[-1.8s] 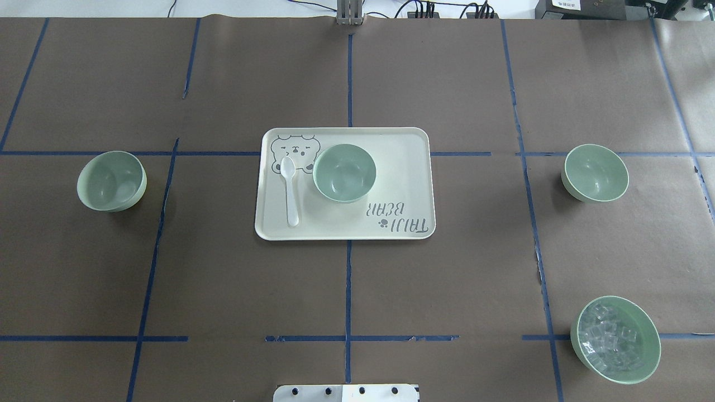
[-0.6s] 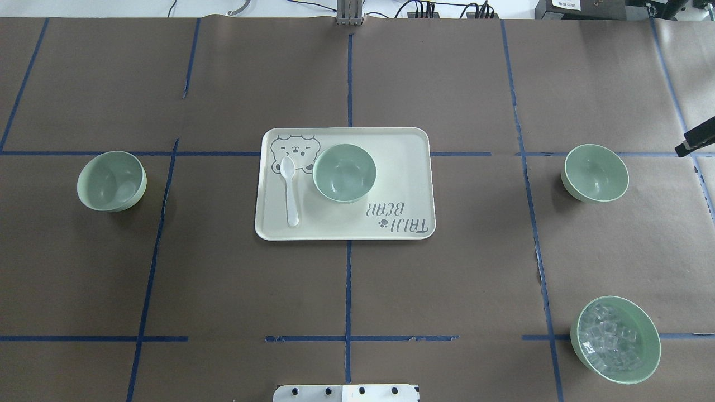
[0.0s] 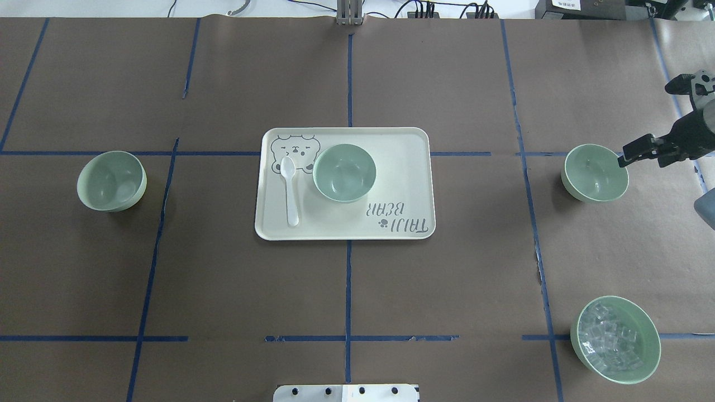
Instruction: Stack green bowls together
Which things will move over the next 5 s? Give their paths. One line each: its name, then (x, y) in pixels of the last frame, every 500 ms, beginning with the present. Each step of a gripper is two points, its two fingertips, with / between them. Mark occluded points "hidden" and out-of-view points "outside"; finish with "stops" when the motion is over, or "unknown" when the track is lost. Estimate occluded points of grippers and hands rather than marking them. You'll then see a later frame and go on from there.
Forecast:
pale green bowl: (595, 173) (594, 173) (585, 174) (487, 167) (395, 163) (347, 165) (342, 170) stops
robot's left gripper: outside outside outside outside outside outside outside outside outside outside/(31, 161) (55, 184)/(89, 190)
robot's right gripper: (620, 163)/(657, 163) (603, 175)/(636, 175) (607, 174)/(612, 174) (534, 164)/(535, 165) (412, 173)/(414, 174) (376, 175)/(378, 175) (373, 180)/(375, 180) (371, 180)/(373, 181) (355, 168)/(378, 174) (394, 139)/(434, 154) (458, 145)/(499, 157)

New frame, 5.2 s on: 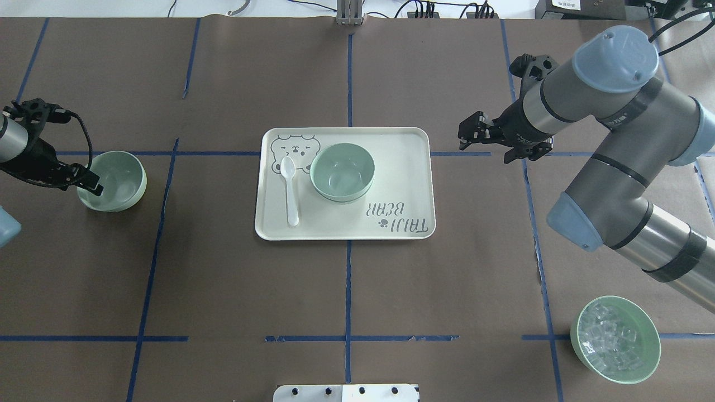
pale green bowl: (112, 181) (176, 167) (240, 153) (289, 148) (319, 155) (342, 162) stops
robot's left gripper: (69, 187)/(101, 193) (96, 188)/(103, 189) (169, 154)/(171, 154) (291, 161)/(293, 160) (311, 168)/(313, 168) (314, 174)/(319, 174) (290, 155)/(328, 147) (185, 118)/(225, 116) (6, 91)/(46, 108) outside outside
robot's right gripper: (462, 146)/(503, 158) (463, 146)/(504, 158) (471, 148)/(512, 160) (493, 156)/(534, 167) (495, 158)/(536, 168) (495, 158)/(536, 168) (498, 154)/(539, 165) (575, 134)/(616, 141) (710, 120)/outside outside outside

